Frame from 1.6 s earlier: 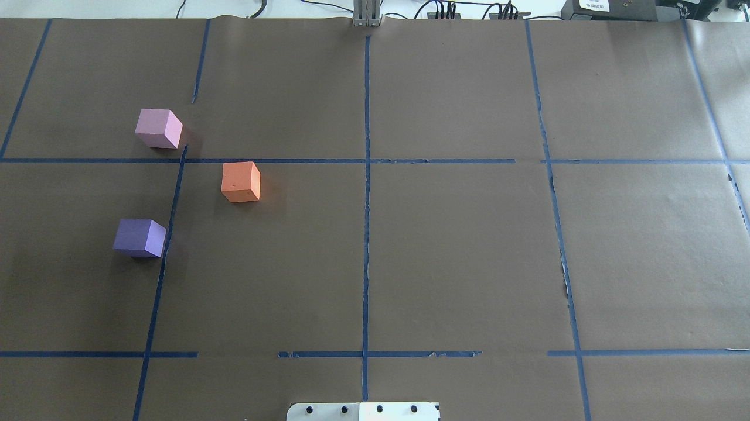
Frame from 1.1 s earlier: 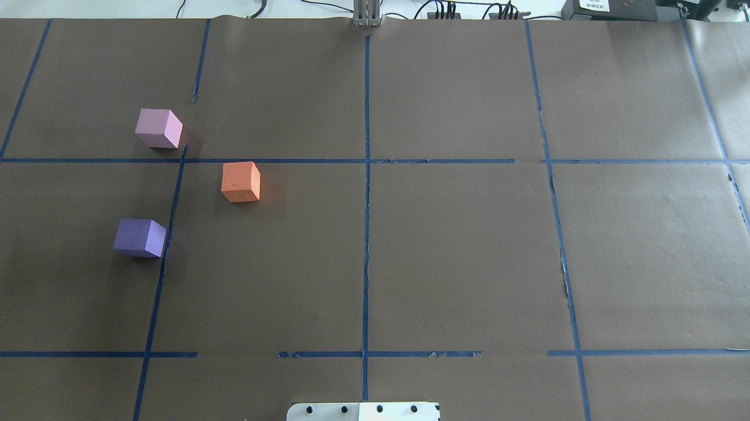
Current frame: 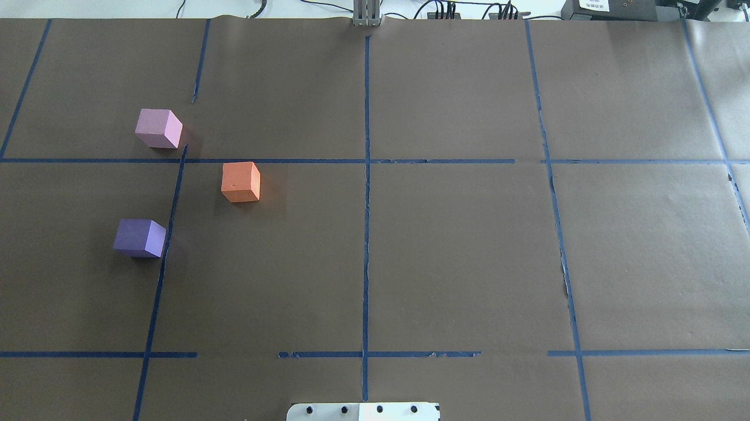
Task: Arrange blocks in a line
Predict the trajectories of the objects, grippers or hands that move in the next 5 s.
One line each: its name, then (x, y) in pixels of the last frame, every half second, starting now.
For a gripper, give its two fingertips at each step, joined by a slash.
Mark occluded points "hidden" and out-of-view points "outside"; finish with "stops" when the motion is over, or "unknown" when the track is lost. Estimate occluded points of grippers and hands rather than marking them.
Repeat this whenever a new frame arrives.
orange block: (240, 182) (240, 182) (240, 182) (240, 182) (240, 182) (240, 182) (236, 176) (230, 165) (184, 158) (153, 165) (140, 166)
robot's left gripper: outside/(10, 123) (144, 139)/(187, 144) (199, 162)/(243, 165) (212, 169)/(256, 170) (216, 172)/(258, 172) (222, 180)/(262, 182) (228, 183)/(257, 184) (226, 172)/(250, 172) (175, 158)/(201, 157) (135, 168)/(161, 168) (129, 168)/(154, 168)

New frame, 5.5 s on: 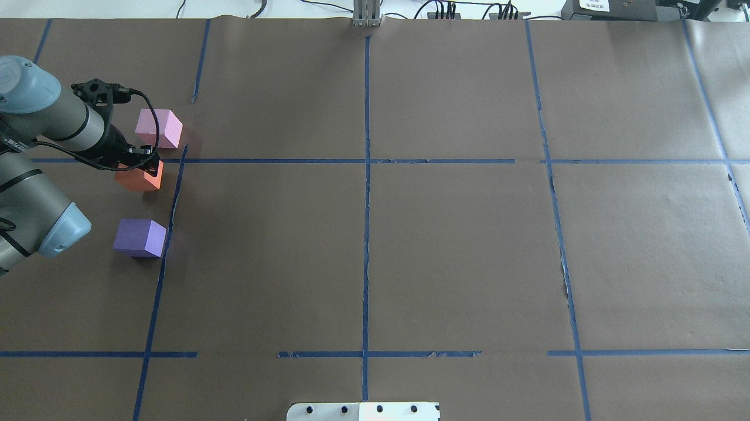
robot's left gripper: (130, 172)/(154, 173) (133, 172)/(157, 173) (134, 173)/(158, 174) (135, 174)/(159, 174) (137, 175)/(161, 175) (140, 178)/(164, 179) (138, 180)/(168, 181) (131, 179)/(171, 180) (130, 172)/(171, 173) (81, 122)/(130, 119) (37, 108)/(87, 109)

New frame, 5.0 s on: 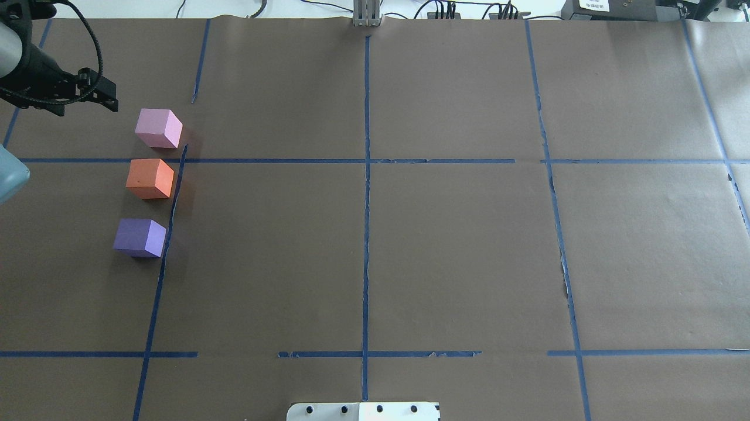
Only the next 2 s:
robot's left gripper: (44, 109)/(94, 109) outside outside outside outside

